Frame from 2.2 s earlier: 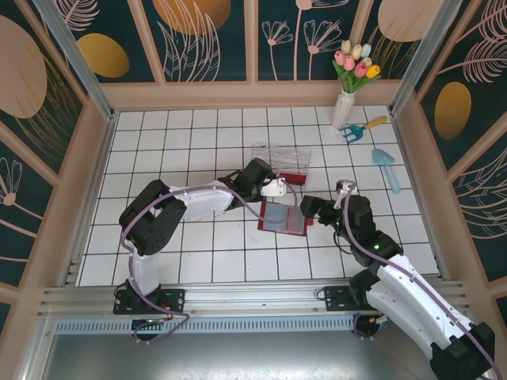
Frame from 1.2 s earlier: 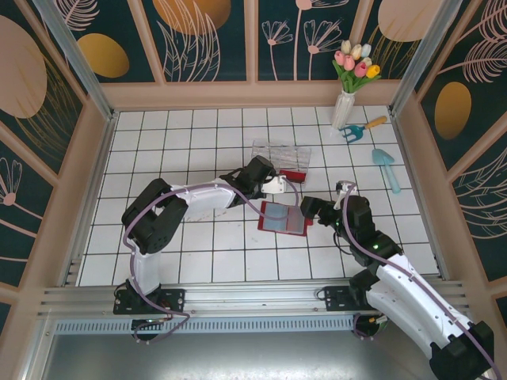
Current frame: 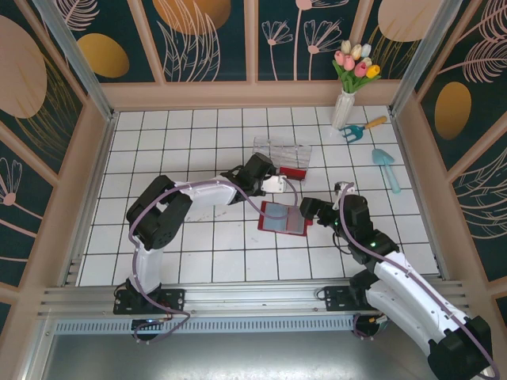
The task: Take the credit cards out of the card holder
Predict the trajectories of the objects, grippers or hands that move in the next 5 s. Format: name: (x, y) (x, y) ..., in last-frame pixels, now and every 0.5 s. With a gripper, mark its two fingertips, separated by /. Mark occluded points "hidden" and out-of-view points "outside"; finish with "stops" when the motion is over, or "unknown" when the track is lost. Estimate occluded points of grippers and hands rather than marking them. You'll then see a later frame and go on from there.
clear acrylic card stand: (282, 158) (283, 158) (283, 158) (283, 158) (282, 158) (281, 162) (278, 168) (273, 175) stops
red credit card: (293, 173) (293, 173) (293, 173) (293, 173) (293, 171) (296, 174) (293, 179) (289, 186) stops
robot's left gripper: (263, 173)/(263, 174) (263, 171)/(263, 172) (259, 166)/(259, 167) (257, 170)/(257, 171) (257, 170)/(257, 171) (257, 170)/(257, 171) (261, 183)/(261, 184) (260, 191)/(260, 192) stops
robot's right gripper: (305, 196)/(330, 199) (305, 196)/(330, 199) (317, 173)/(328, 177) (307, 143)/(316, 146) (307, 142)/(315, 144) (308, 141)/(311, 142) (298, 152)/(301, 153) (298, 145)/(310, 147) (305, 151)/(323, 155) stops

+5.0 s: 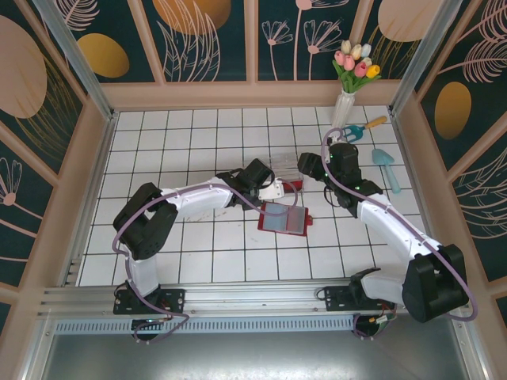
robot's left gripper: (258, 188)/(259, 195) (256, 179)/(258, 185) (257, 177)/(259, 183) (249, 145)/(272, 167) (256, 168)/(278, 176) (265, 202)/(270, 202) (263, 211)/(267, 211) (263, 215)/(268, 215) stops
robot's right gripper: (304, 153)/(321, 157) (303, 156)/(320, 159) (303, 156)/(321, 160) (299, 169)/(313, 171) (295, 208)/(300, 209) (300, 218)/(308, 219) (297, 218)/(304, 220) (295, 217)/(301, 219) stops

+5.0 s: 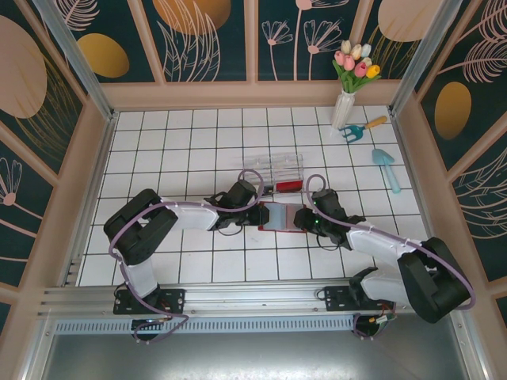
robot's left gripper: (264, 216)/(269, 216) (265, 216)/(270, 216) (265, 216)/(271, 216) (257, 211)/(263, 211) (274, 211)/(279, 210) (282, 214)/(288, 213) (285, 217)/(290, 215) (288, 218)/(292, 217) stops
robot's right gripper: (296, 214)/(303, 215) (293, 213)/(300, 215) (278, 212)/(285, 214) (266, 204)/(273, 205) (297, 203)/(299, 204) (304, 212)/(305, 212) stops

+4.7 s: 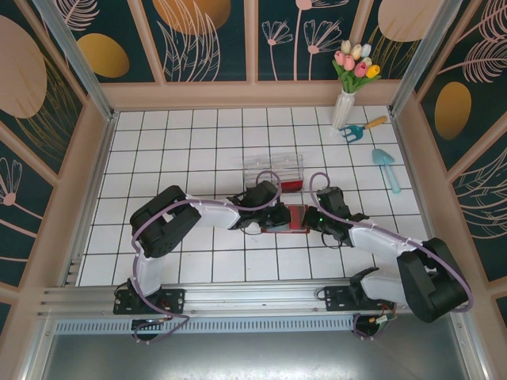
red card with dark stripe: (297, 218) (295, 216) (295, 216) (292, 217) (287, 218) (284, 218) (286, 219) (287, 219) (282, 219) (280, 209) (281, 193)
robot's left gripper: (289, 219)/(292, 218) (289, 219)/(292, 218) (289, 218)/(291, 218) (290, 217)/(291, 217) (280, 219)/(281, 218) (279, 219)/(280, 219) (283, 220)/(283, 220) (282, 221)/(282, 221) (275, 220)/(275, 220) (268, 216)/(269, 216) (273, 180)/(274, 180)
robot's right gripper: (306, 212)/(306, 213) (303, 212)/(303, 212) (303, 212)/(303, 212) (302, 212)/(303, 212) (301, 212)/(301, 212) (300, 212)/(300, 213) (294, 208)/(294, 208) (292, 213)/(292, 213) (293, 213)/(293, 213) (294, 213)/(294, 213) (306, 192)/(313, 192)

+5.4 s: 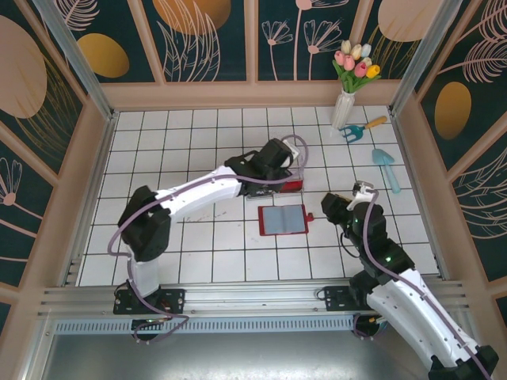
robot's left gripper: (281, 168)/(282, 169) (285, 182)/(285, 183) (285, 182)/(285, 183) (286, 184)/(286, 185) (287, 189)/(287, 190) (286, 190)/(286, 190) (287, 189)/(288, 190) (286, 186)/(288, 192) (280, 178)/(283, 186) (280, 177)/(284, 186) (253, 158)/(279, 176)
robot's right gripper: (328, 189)/(335, 191) (330, 193)/(338, 195) (320, 195)/(344, 202) (324, 195)/(347, 204) (329, 195)/(352, 207) (329, 196)/(351, 208) (329, 199)/(351, 210) (328, 199)/(350, 211) (327, 201)/(349, 212) (326, 201)/(348, 212) (322, 197)/(345, 207)

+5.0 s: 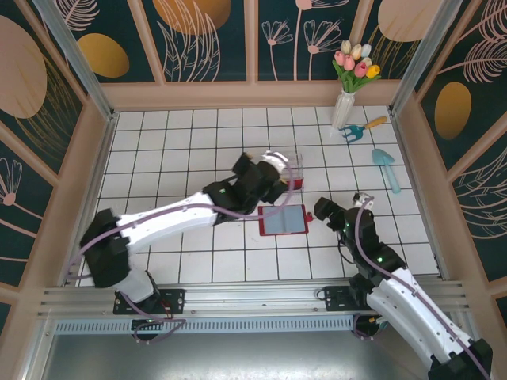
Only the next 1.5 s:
robot's left gripper: (252, 158)/(278, 176) (151, 187)/(183, 180) (122, 190)/(149, 176) (118, 182)/(144, 168)
robot's right gripper: (322, 197)/(345, 207) (328, 169)/(356, 178) (356, 166)/(383, 176) (356, 162)/(382, 169)

